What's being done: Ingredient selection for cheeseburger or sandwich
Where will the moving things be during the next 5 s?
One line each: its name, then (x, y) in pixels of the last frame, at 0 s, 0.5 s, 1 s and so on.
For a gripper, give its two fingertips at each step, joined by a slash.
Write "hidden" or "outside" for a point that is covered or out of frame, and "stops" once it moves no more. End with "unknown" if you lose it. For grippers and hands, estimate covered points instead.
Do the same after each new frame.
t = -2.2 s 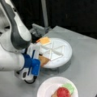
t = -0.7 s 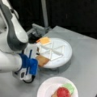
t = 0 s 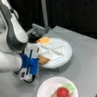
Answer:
brown bread slice: (42, 60) (43, 60) (41, 58) (40, 57) (46, 60) (62, 72) (73, 81) (73, 82) (72, 84) (70, 85) (68, 85)
gripper: (38, 63)/(39, 59) (39, 60)/(39, 58) (37, 56)/(38, 55) (34, 51)/(35, 49) (39, 58)/(40, 56) (59, 68)/(60, 66) (70, 81)/(71, 79) (70, 81)/(70, 79) (69, 83)/(70, 81) (68, 84)/(69, 81) (65, 85)/(66, 83)

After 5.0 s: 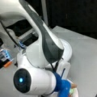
brown bread slice: (68, 85) (66, 86) (63, 87) (63, 88) (63, 88) (64, 89) (65, 86) stops
gripper: (65, 85)/(66, 83) (63, 86)/(63, 84) (60, 87)/(61, 85) (60, 87)/(61, 85) (60, 88)/(61, 86) (61, 89)/(61, 87) (61, 90)/(62, 85) (59, 94)/(63, 81) (51, 93)/(57, 76) (50, 80)/(58, 64) (51, 60)/(61, 48)

